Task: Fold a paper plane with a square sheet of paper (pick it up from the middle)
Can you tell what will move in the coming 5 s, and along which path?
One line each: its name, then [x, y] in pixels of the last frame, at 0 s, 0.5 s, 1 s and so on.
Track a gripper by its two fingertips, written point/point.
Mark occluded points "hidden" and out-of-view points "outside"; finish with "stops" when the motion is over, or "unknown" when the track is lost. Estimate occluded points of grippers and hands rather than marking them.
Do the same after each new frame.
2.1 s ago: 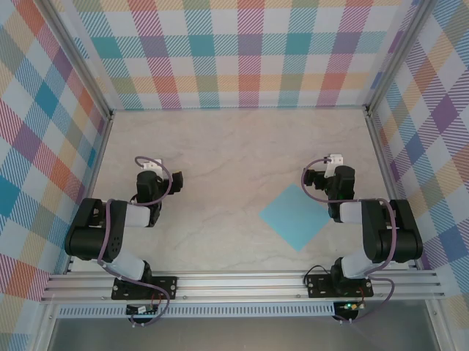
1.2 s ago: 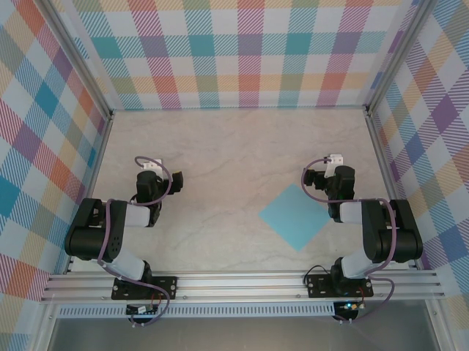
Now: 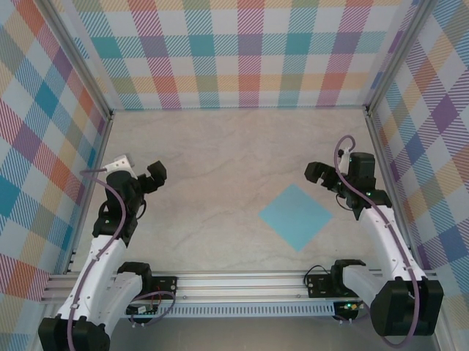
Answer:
light blue paper sheet: [295, 216] [295, 216] [295, 216] [290, 214] [283, 210] [278, 209] [267, 206] stops
robot's left gripper: [133, 174]/[157, 163] [148, 188]/[169, 176] [162, 192]/[180, 180] [172, 197]/[189, 186] [185, 205]/[205, 197] [184, 205]/[203, 196] [183, 205]/[203, 196] [198, 214]/[219, 208] [194, 202]/[216, 197] [194, 207]/[215, 202] [196, 208]/[217, 204]
robot's right gripper: [309, 168]/[331, 176] [293, 188]/[311, 198] [275, 201]/[295, 209] [263, 203]/[284, 210] [256, 197]/[274, 202] [257, 226]/[274, 228] [231, 209]/[248, 213] [256, 204]/[281, 203] [252, 204]/[278, 204] stops

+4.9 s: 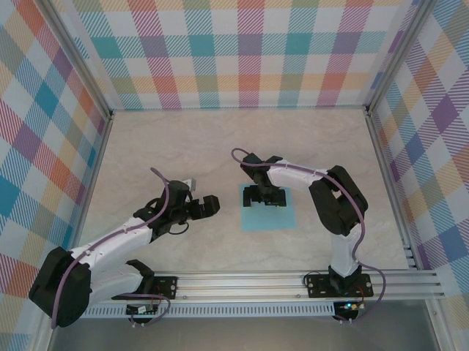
light blue paper sheet: [267, 206] [267, 206] [267, 207] [267, 207] [267, 206] [267, 206] [267, 207] [267, 206] [262, 201] [253, 197] [255, 212]
robot's left gripper: [195, 208]/[217, 203] [197, 208]/[218, 204] [198, 208]/[219, 203] [198, 208]/[219, 204] [198, 208]/[219, 204] [198, 208]/[219, 204] [199, 208]/[220, 204] [199, 208]/[220, 203] [199, 208]/[220, 203] [199, 206]/[221, 202] [205, 208]/[226, 203]
robot's right gripper: [251, 206]/[276, 205] [254, 205]/[273, 205] [255, 206]/[272, 205] [258, 206]/[269, 206] [259, 202]/[268, 202] [253, 202]/[278, 201] [254, 208]/[274, 206] [259, 205]/[270, 205] [259, 201]/[267, 201] [245, 193]/[254, 195] [251, 210]/[267, 215]

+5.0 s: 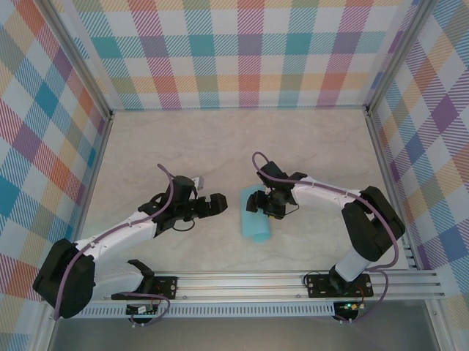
robot's left gripper: [205, 208]/[226, 203] [218, 212]/[237, 209] [226, 212]/[241, 209] [225, 210]/[240, 206] [226, 210]/[240, 207] [227, 212]/[241, 208] [229, 211]/[241, 208] [231, 210]/[241, 207] [241, 210]/[241, 210] [250, 210]/[251, 210] [252, 211]/[252, 211]
robot's right gripper: [251, 210]/[267, 215] [259, 212]/[278, 215] [258, 213]/[276, 214] stops

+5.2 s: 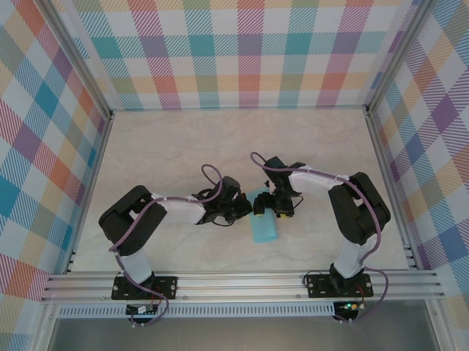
robot's right gripper: [259, 216]/[278, 217] [259, 216]/[278, 217] [258, 216]/[278, 218] [260, 213]/[280, 214] [259, 206]/[265, 208] [265, 214]/[270, 216] [265, 213]/[270, 215] [266, 221]/[272, 224] [267, 225]/[274, 229] [268, 227]/[275, 231] [269, 232]/[276, 236]

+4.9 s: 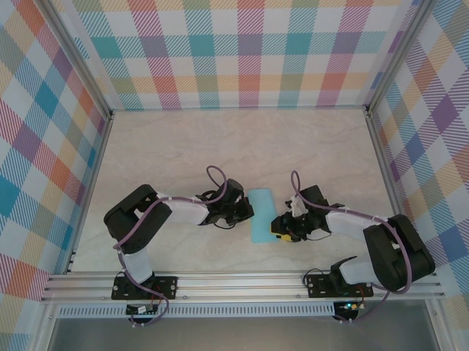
robot's right gripper: [269, 232]/[276, 236] [269, 232]/[276, 236] [271, 232]/[279, 236] [264, 212]/[271, 216] [263, 208]/[270, 211] [263, 204]/[270, 208] [262, 194]/[269, 197] [262, 192]/[270, 196] [261, 188]/[269, 192] [261, 182]/[269, 186] [262, 189]/[270, 194]

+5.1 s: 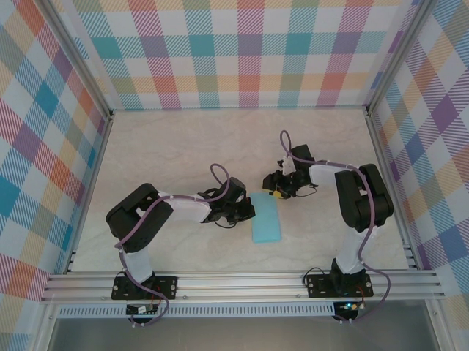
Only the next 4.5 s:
robot's left gripper: [253, 215]/[253, 215] [253, 215]/[253, 215] [254, 215]/[254, 215] [254, 215]/[254, 215] [254, 215]/[254, 215] [254, 215]/[254, 215] [254, 215]/[254, 215] [255, 216]/[255, 216] [244, 212]/[250, 210] [244, 217]/[253, 214]
robot's right gripper: [262, 189]/[270, 193] [263, 194]/[271, 199] [266, 201]/[274, 206] [268, 211]/[276, 215] [268, 220]/[276, 225] [270, 232]/[278, 237] [270, 233]/[279, 238] [274, 233]/[283, 238] [276, 210]/[287, 214] [276, 213]/[286, 216]

